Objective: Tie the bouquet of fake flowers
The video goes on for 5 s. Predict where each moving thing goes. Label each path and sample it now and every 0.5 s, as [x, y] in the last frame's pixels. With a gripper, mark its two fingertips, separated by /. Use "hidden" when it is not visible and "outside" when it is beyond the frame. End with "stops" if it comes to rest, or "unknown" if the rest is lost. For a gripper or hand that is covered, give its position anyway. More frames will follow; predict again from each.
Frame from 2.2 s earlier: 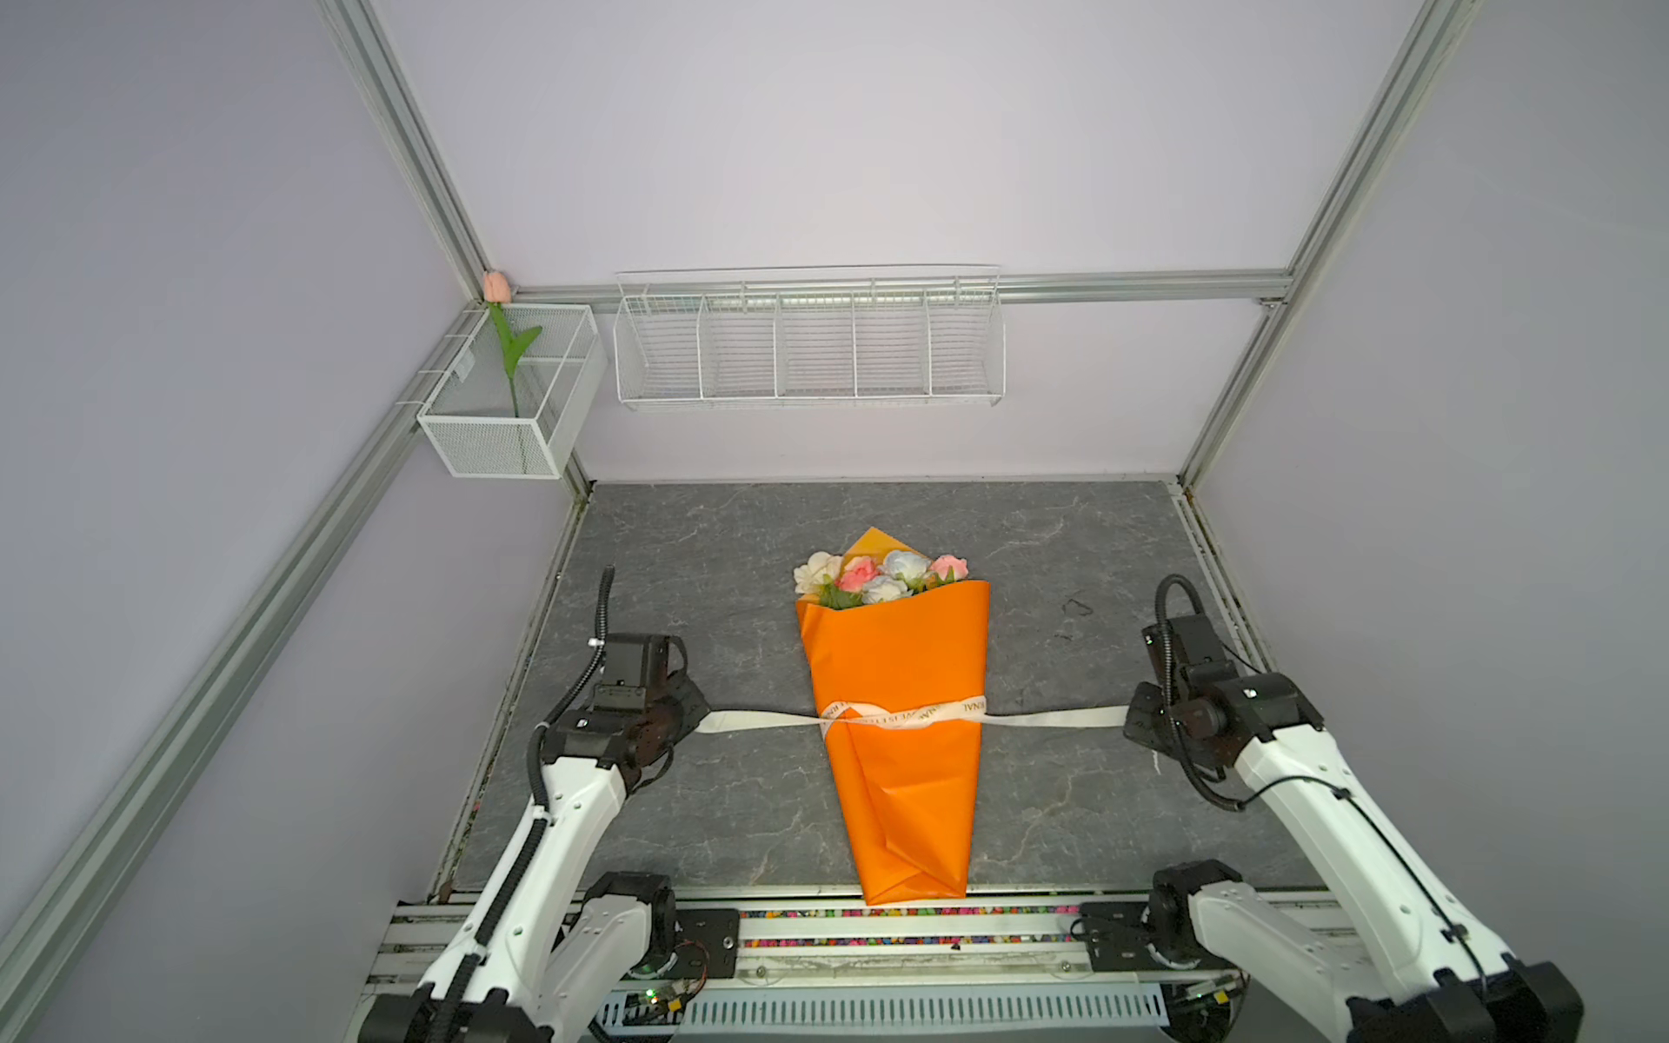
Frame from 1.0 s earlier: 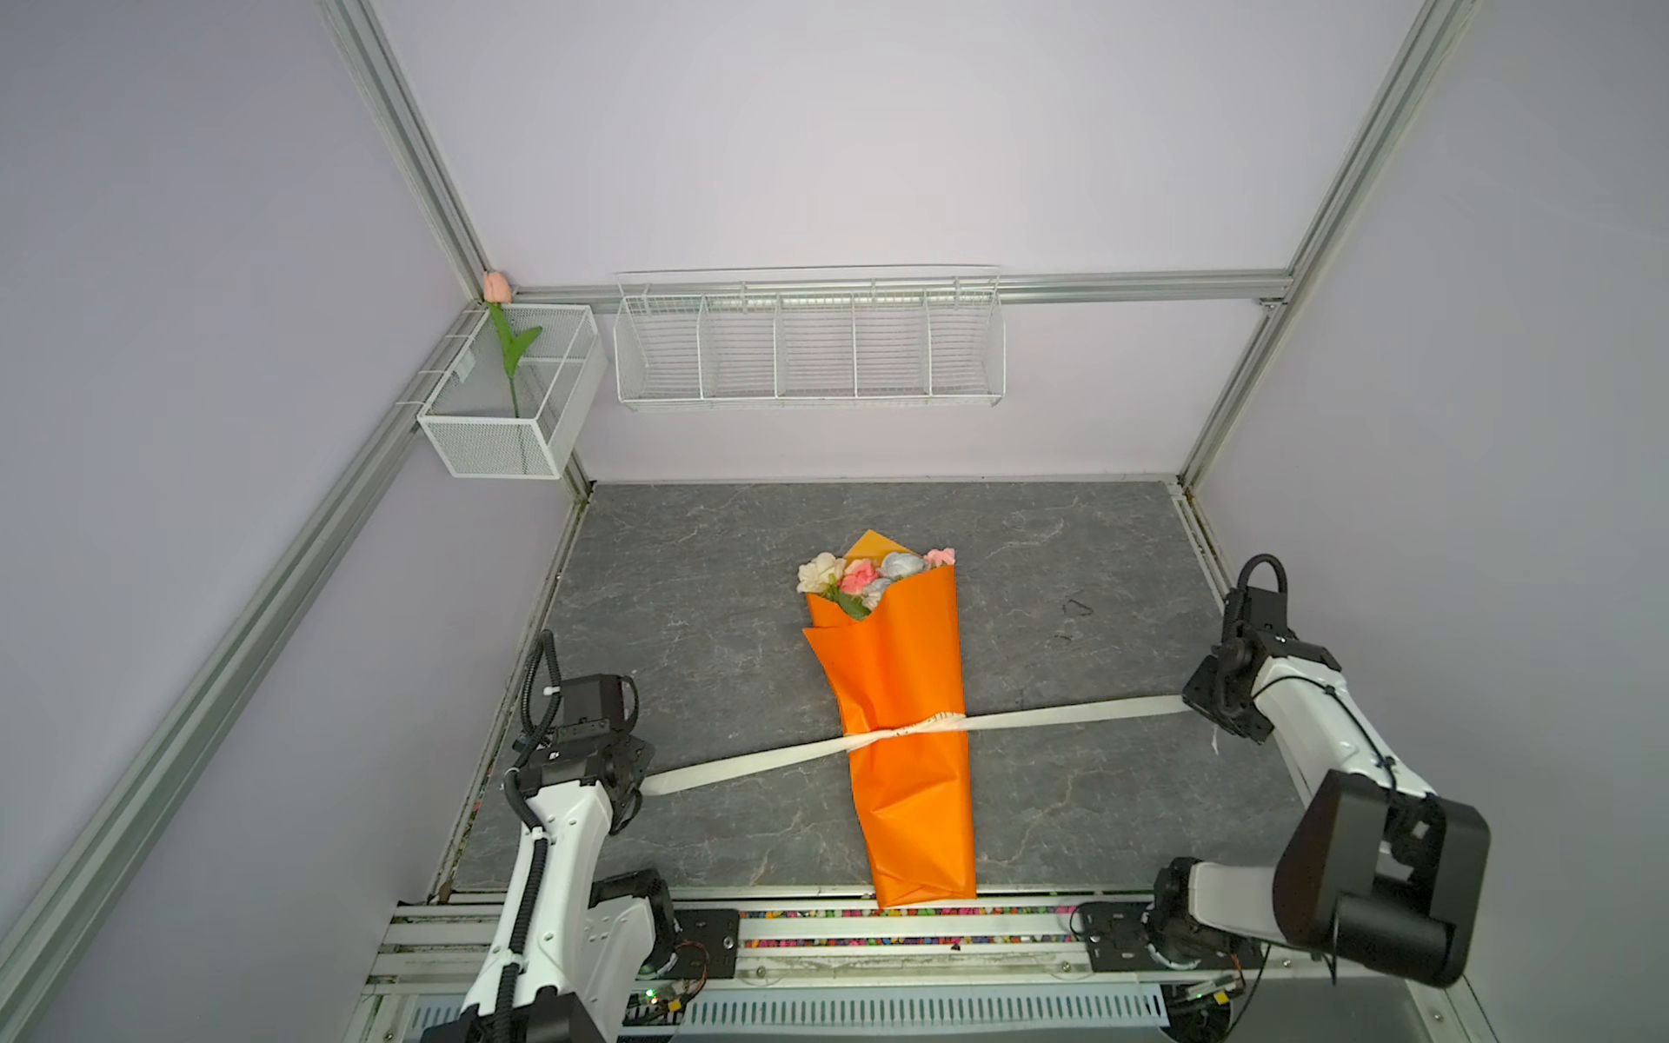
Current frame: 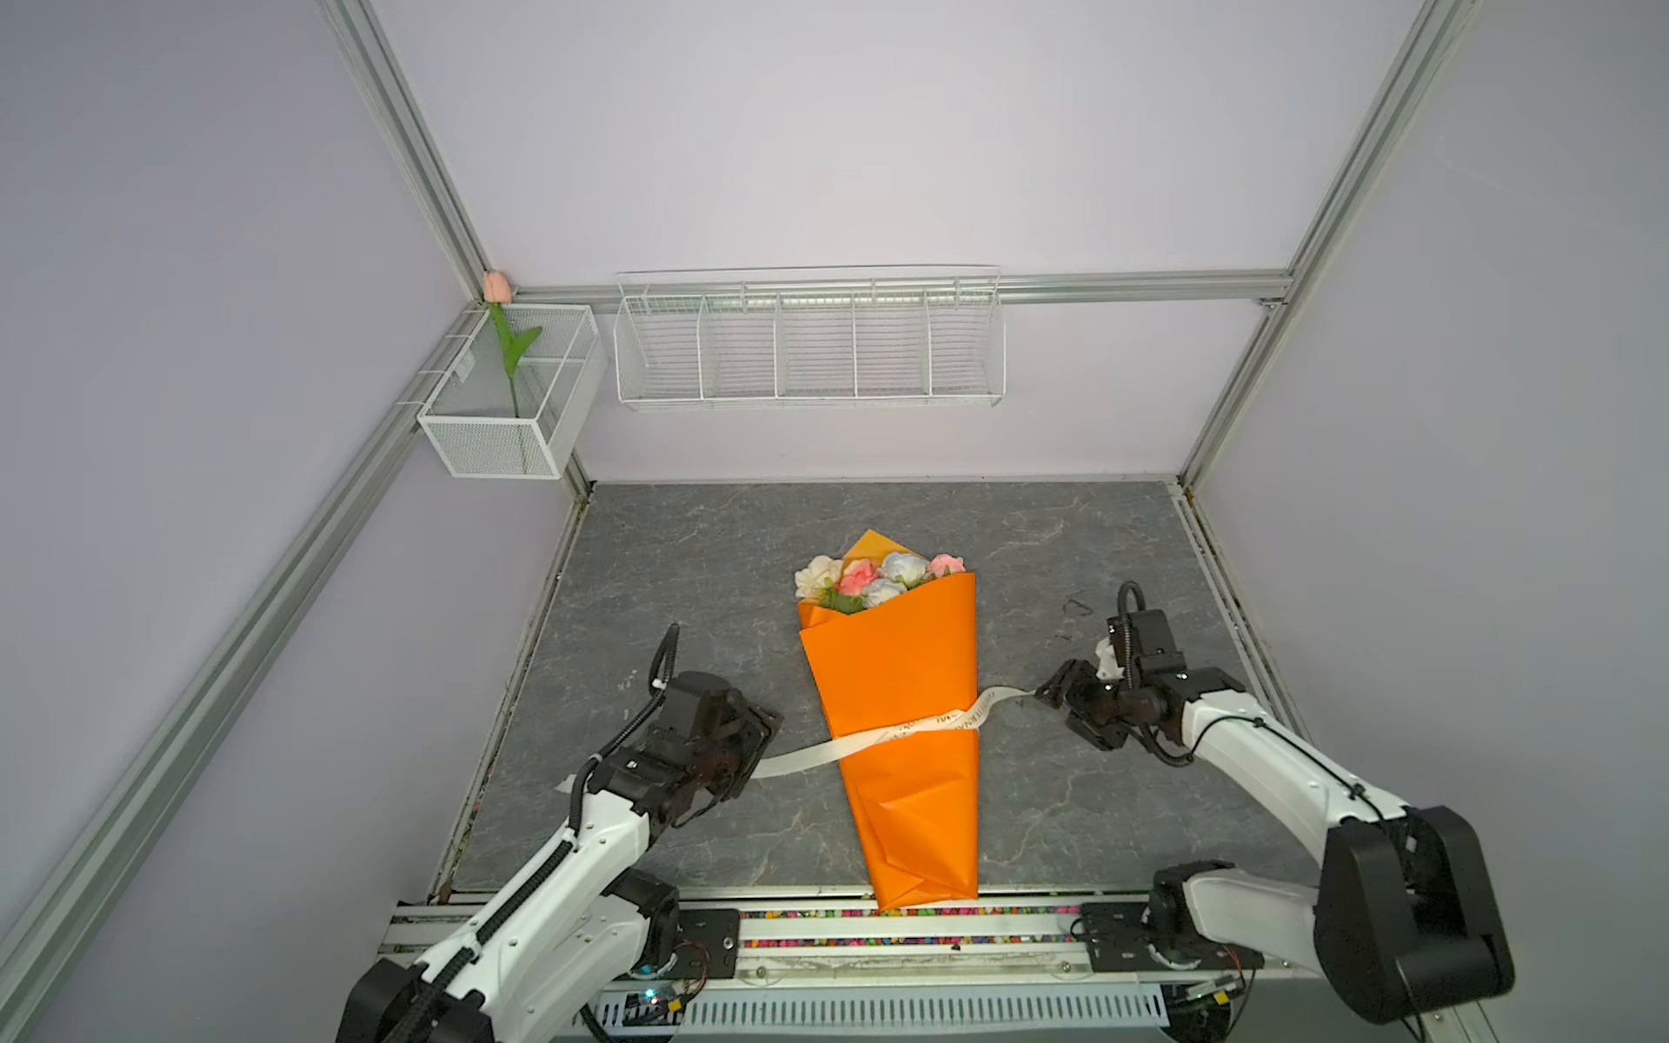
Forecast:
robot's left gripper: [755, 755]/[777, 717] [801, 774]/[810, 723] [808, 774]/[811, 717] [827, 776]/[828, 732] [826, 753]/[826, 745] [822, 748]/[822, 746] [823, 746]/[823, 743] [823, 741]/[823, 739] [803, 725]/[803, 723] [754, 739]/[755, 737] [699, 758]/[700, 756]
robot's right gripper: [1038, 693]/[1068, 720] [1005, 686]/[1033, 713] [1007, 685]/[1032, 716] [1009, 684]/[1034, 714] [1002, 689]/[1024, 727] [968, 658]/[980, 697] [966, 655]/[968, 693] [1002, 680]/[1003, 689] [1043, 659]/[1043, 660] [1096, 668]/[1097, 669] [1156, 645]/[1157, 645]

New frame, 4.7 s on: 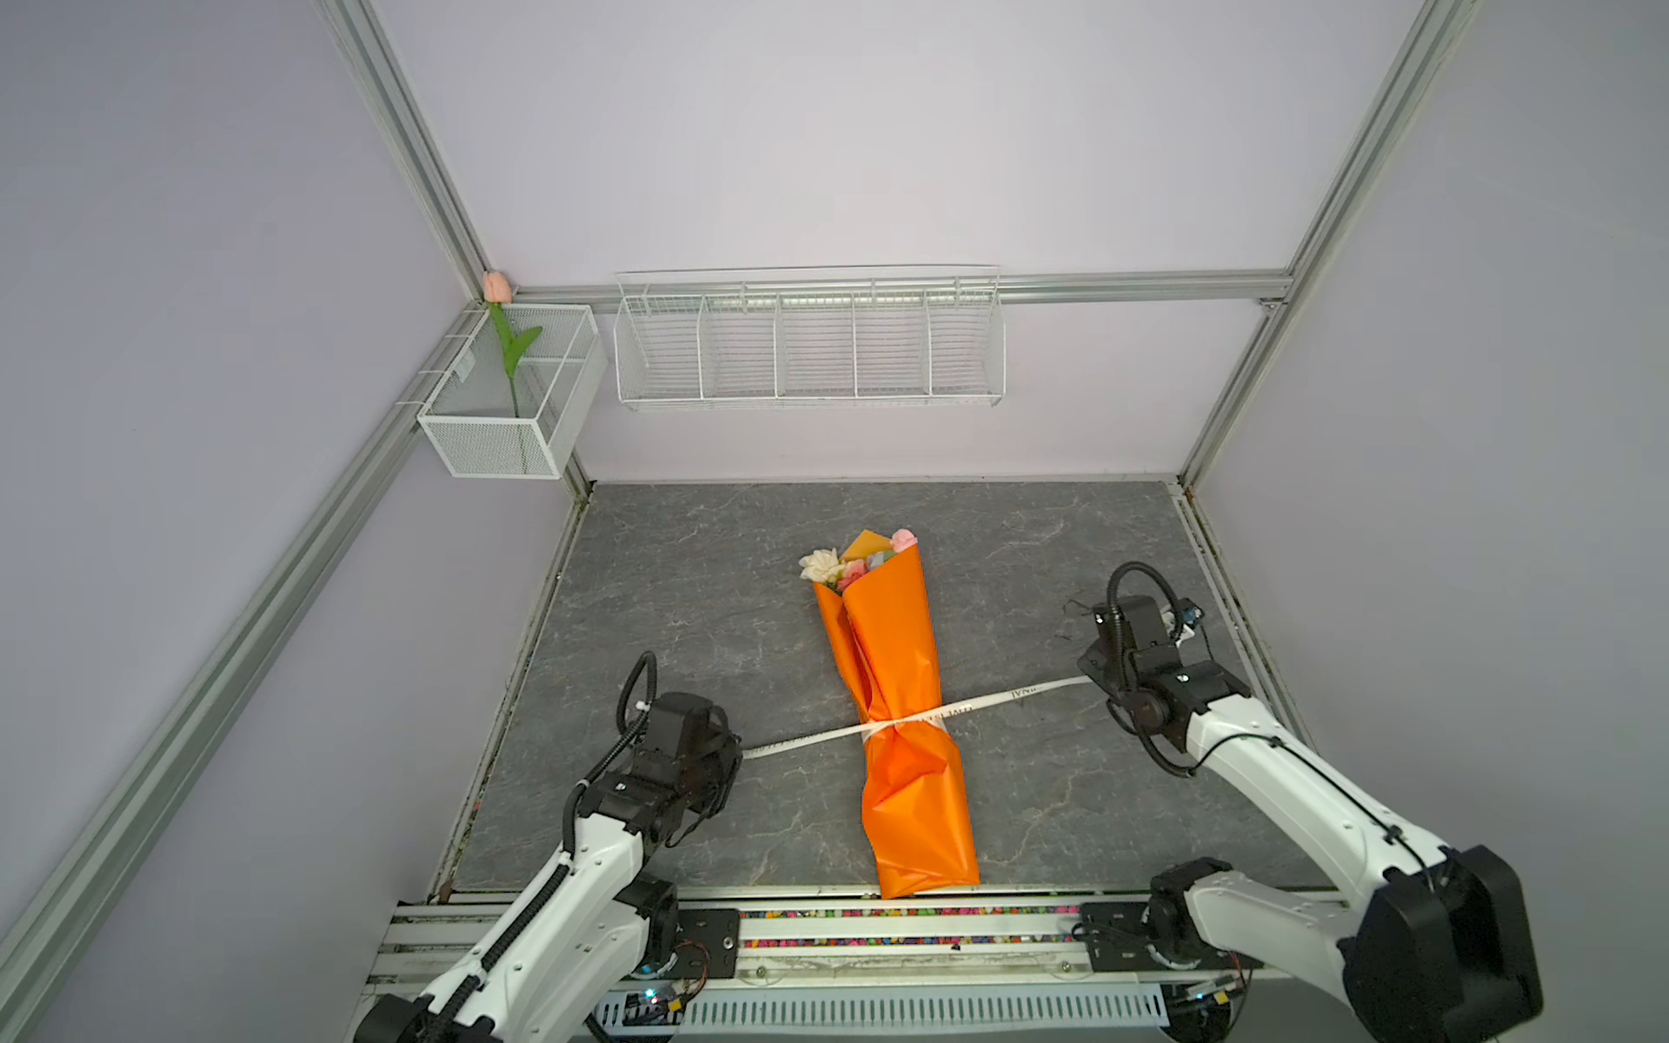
cream ribbon: [910, 720] [906, 720] [909, 722] [885, 722] [876, 721] [873, 718] [879, 710] [898, 703] [910, 712] [900, 718] [881, 720]
robot's left gripper: [735, 753]/[736, 751] [680, 768]/[681, 766] [717, 728]/[718, 726] [723, 721]/[724, 719] [725, 720]/[726, 718] [728, 719]/[729, 717] [727, 717]/[728, 715] [733, 748]/[733, 746] [700, 776]/[702, 774] [676, 753]/[677, 750] [676, 716]/[696, 687]
robot's right gripper: [1115, 660]/[1115, 661] [1187, 653]/[1188, 654] [1103, 662]/[1137, 678] [953, 701]/[981, 679] [949, 745]/[963, 709] [938, 734]/[944, 711] [1003, 647]/[1005, 646] [1067, 657]/[1068, 658] [1098, 666]/[1098, 667] [1099, 648]/[1101, 651] [1079, 670]/[1111, 690]

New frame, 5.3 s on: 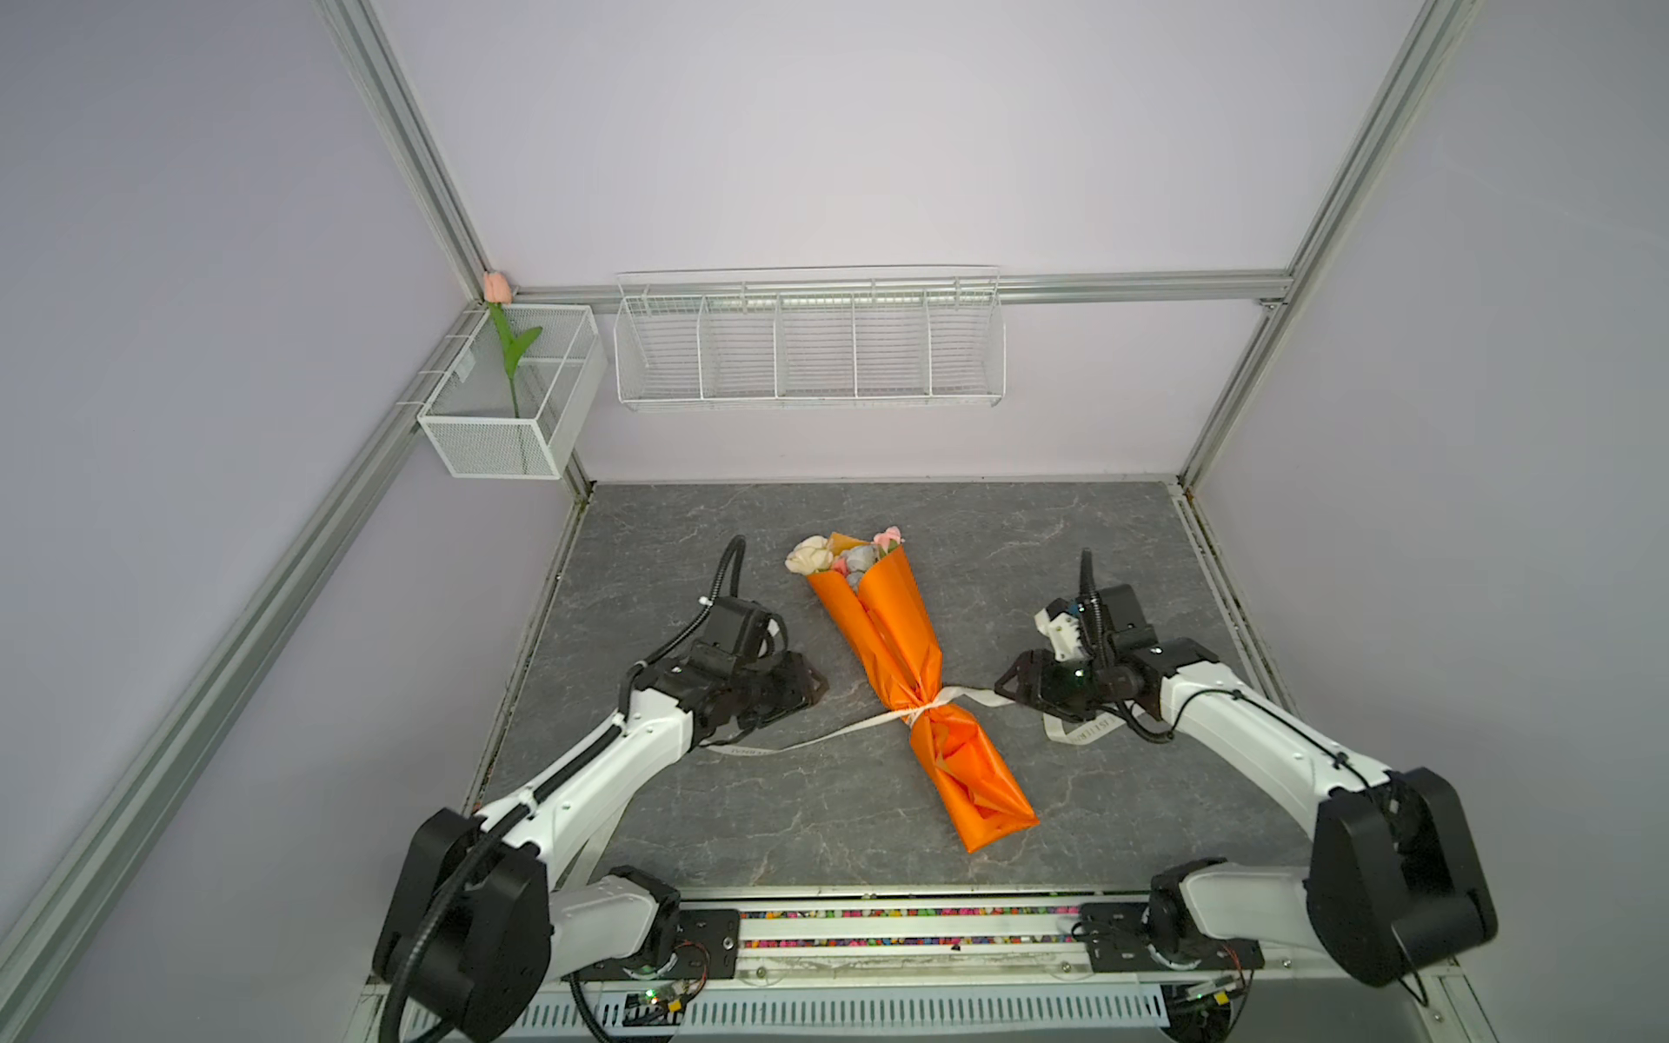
cream ribbon: [881, 720] [881, 720] [884, 719] [889, 717] [897, 715] [906, 712] [907, 712] [918, 699] [879, 662] [853, 652] [830, 661]
robot's left gripper: [796, 698]/[823, 684] [810, 702]/[840, 688] [767, 733]/[799, 704] [730, 739]/[765, 700] [747, 749]/[780, 709] [780, 751]/[806, 705] [788, 738]/[797, 714] [801, 694]/[802, 692] [836, 657]/[837, 655] [853, 674]/[853, 673] [863, 684]/[864, 683]
robot's right gripper: [998, 688]/[1026, 699] [914, 743]/[940, 746] [1022, 692]/[1054, 717] [1078, 706]/[1104, 748] [1064, 716]/[1081, 750] [1065, 712]/[1066, 713] [1072, 658]/[1073, 659] [1037, 569]/[1038, 569] [883, 514]/[885, 514] [776, 580]/[777, 579] [720, 610]/[725, 610]

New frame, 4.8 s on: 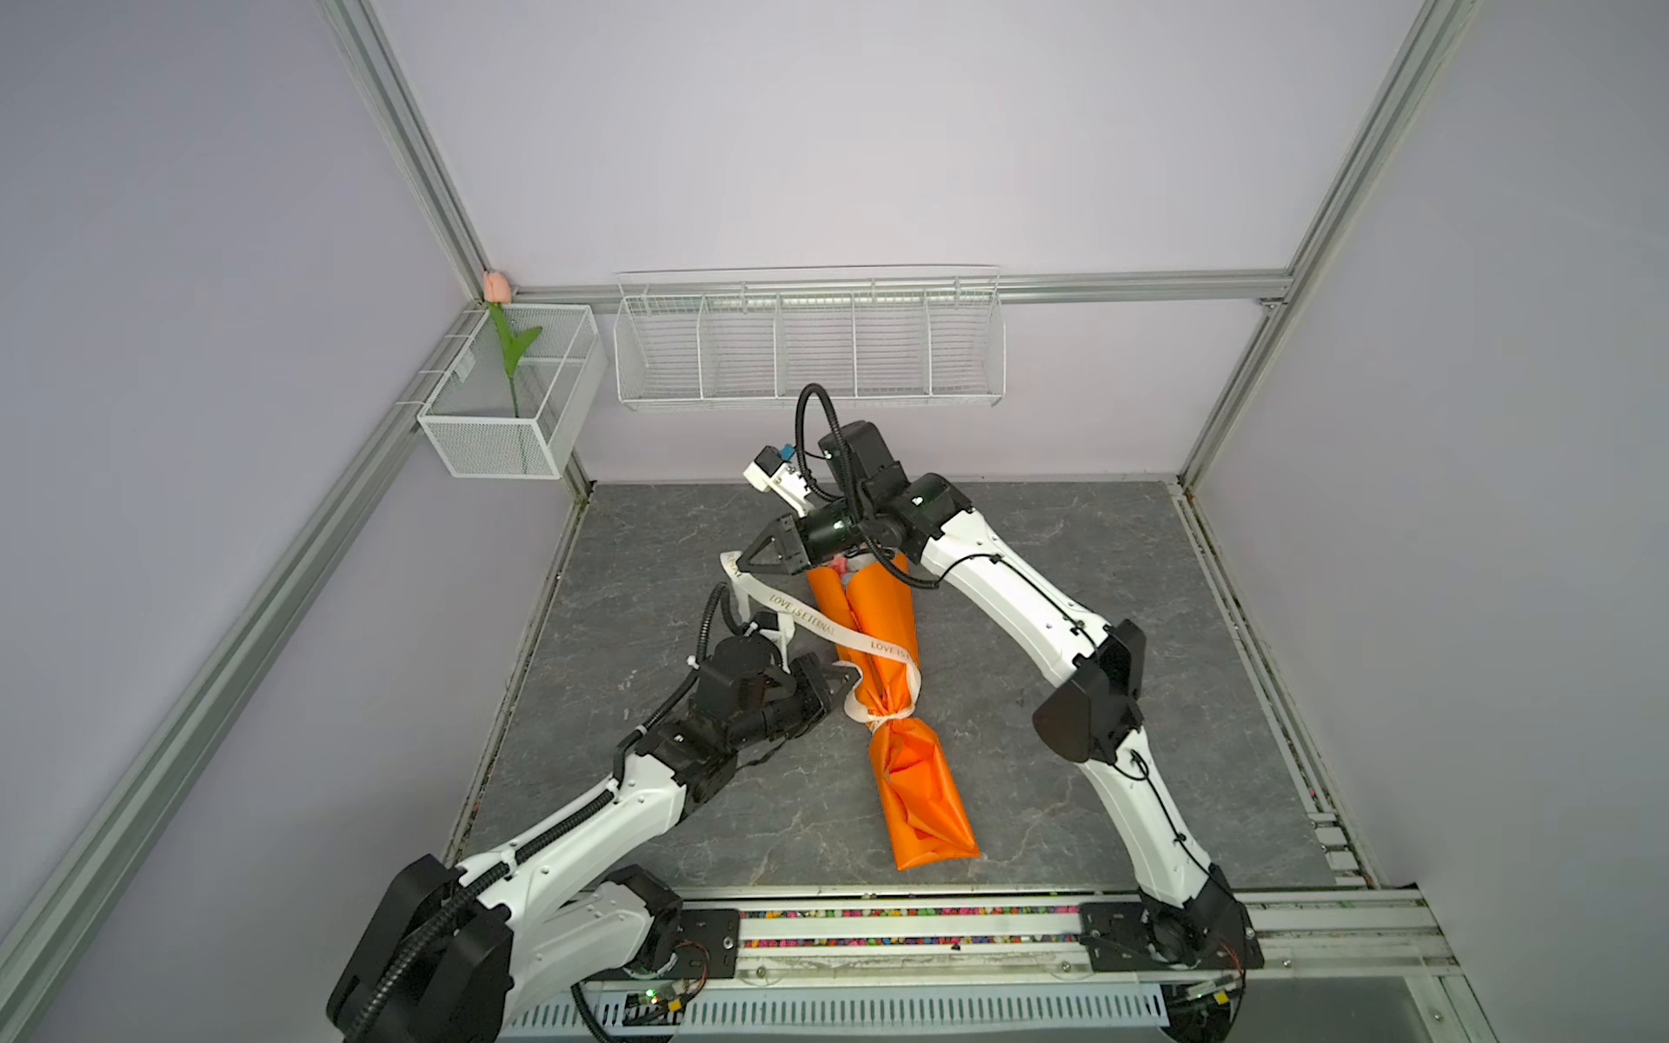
cream ribbon: [834, 647] [824, 683] [819, 694] [812, 707] [806, 720] [801, 730] stops
robot's right gripper: [739, 567]/[740, 567] [783, 601]/[799, 601] [916, 655]/[937, 635] [877, 731]/[896, 701] [866, 689]/[876, 678] [879, 693]/[881, 690] [878, 694]/[880, 691] [876, 701]/[879, 698] [876, 701]/[879, 697] [874, 711]/[876, 707] [879, 723]/[891, 703]

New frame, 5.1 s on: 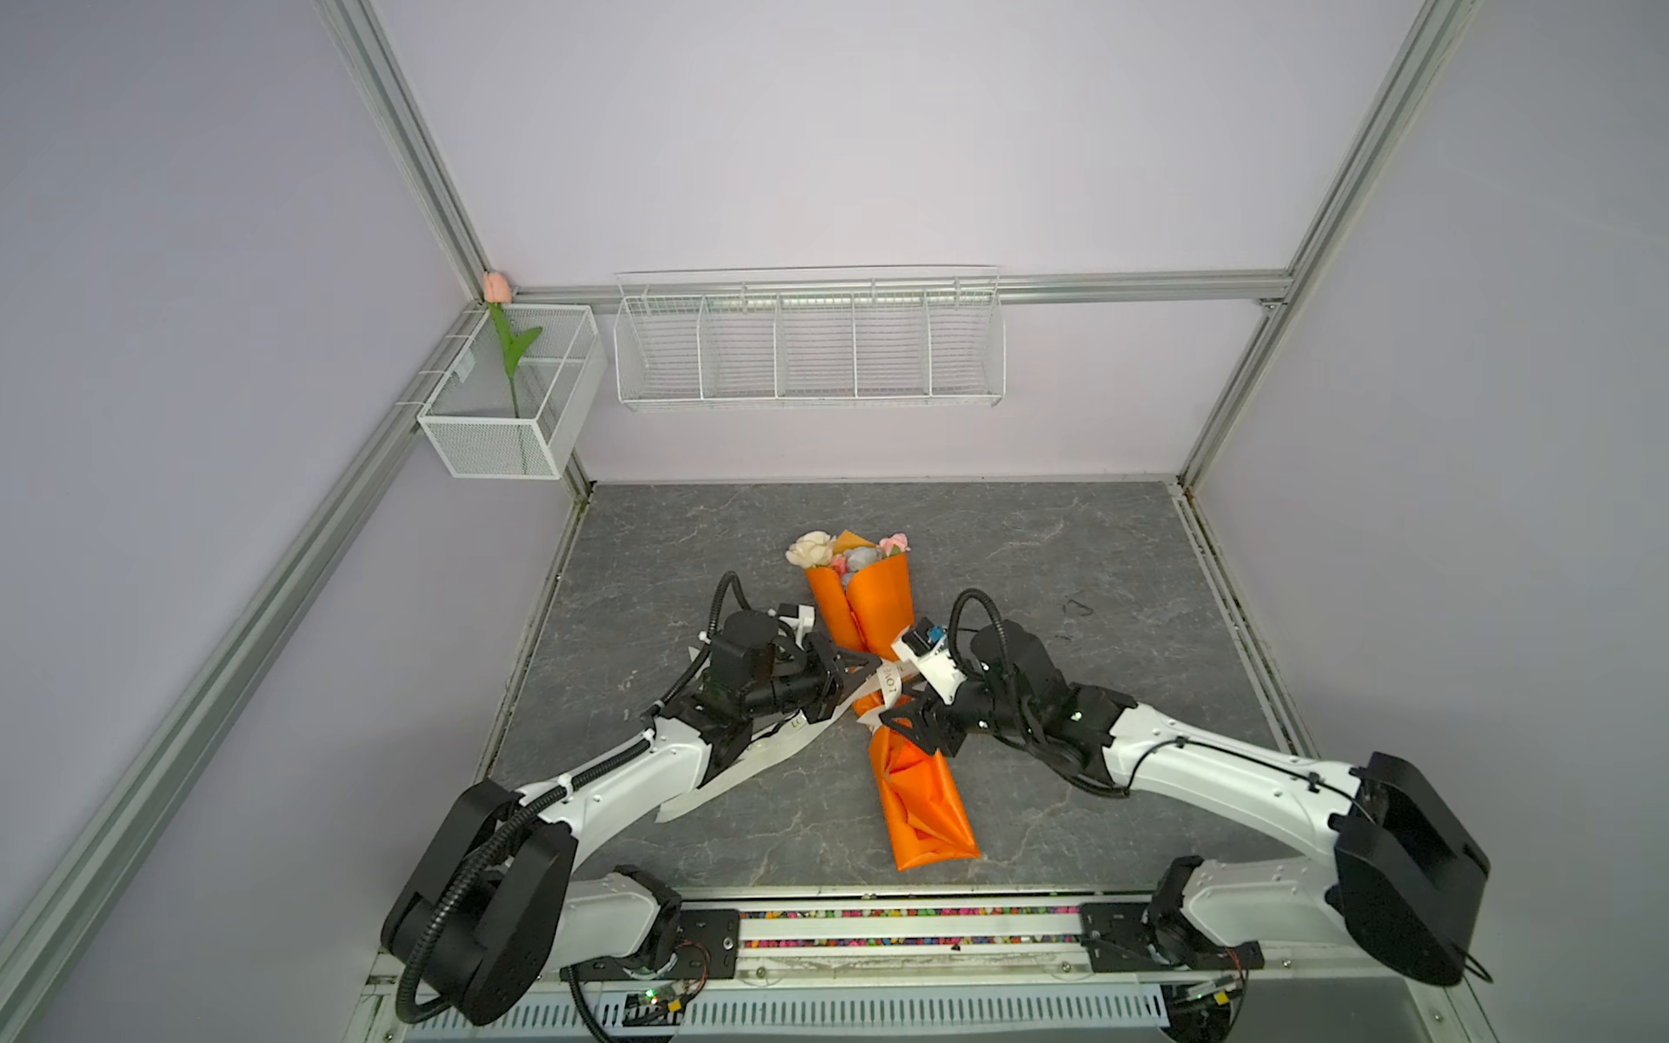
robot's left gripper: [878, 664]/[879, 662] [886, 656]/[887, 654] [885, 655]/[886, 653] [880, 663]/[887, 651] [794, 696]/[834, 679] [789, 692]/[829, 696] [810, 689]/[845, 695] [818, 703]/[850, 708] [824, 702]/[853, 707] [834, 705]/[838, 706] [771, 707]/[804, 698]
robot's right gripper: [881, 717]/[900, 691] [857, 689]/[883, 672] [864, 682]/[881, 680] stops

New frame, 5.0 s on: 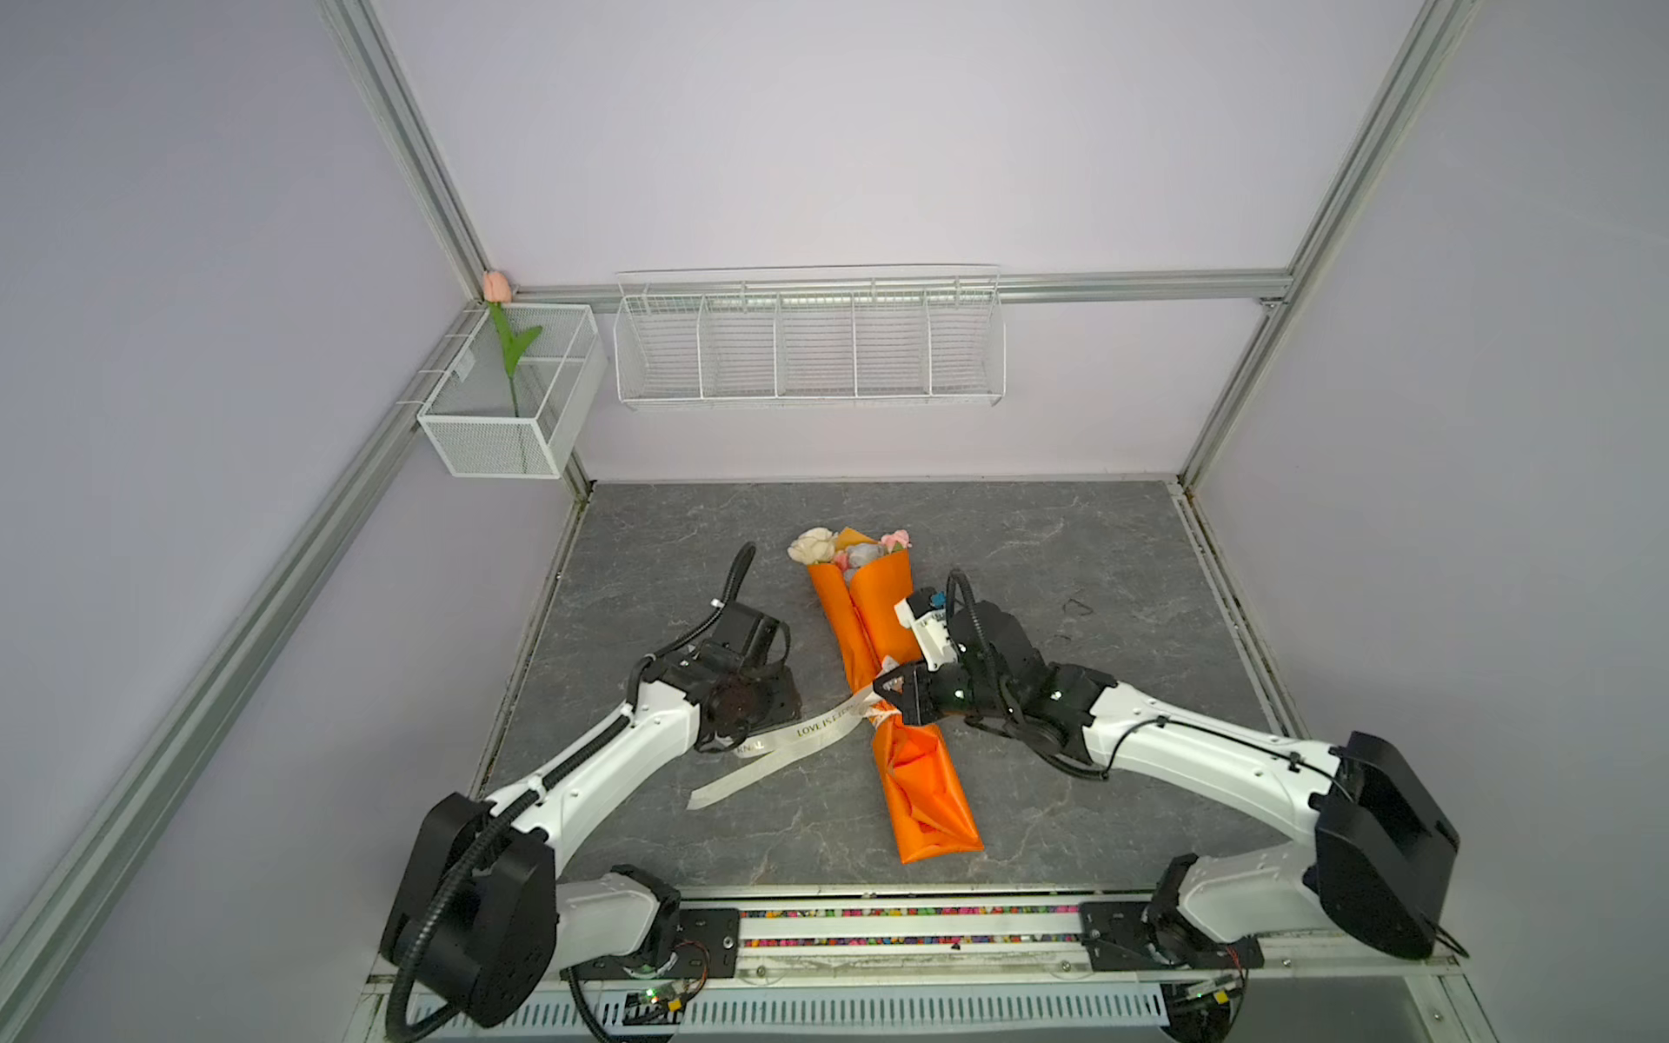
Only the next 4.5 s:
cream ribbon: [793, 738] [798, 738] [798, 738] [804, 742] [822, 747] [847, 745] [877, 738] [889, 744] [921, 751] [932, 760]
robot's left gripper: [765, 713]/[799, 702] [716, 762]/[759, 734] [726, 754]/[753, 735] [753, 715]/[755, 714] [860, 745]/[862, 745] [964, 725]/[965, 725] [1024, 728]/[1031, 730] [981, 732]/[1021, 752] [857, 669]/[890, 678] [857, 675]/[898, 701]
robot's right gripper: [874, 686]/[875, 685] [874, 685]/[875, 685] [873, 685]/[875, 684] [872, 676]/[874, 676] [877, 661]/[878, 661] [879, 660]/[881, 659] [894, 649]/[895, 649] [900, 653]/[902, 653] [892, 649]/[893, 649] [880, 664]/[881, 664]

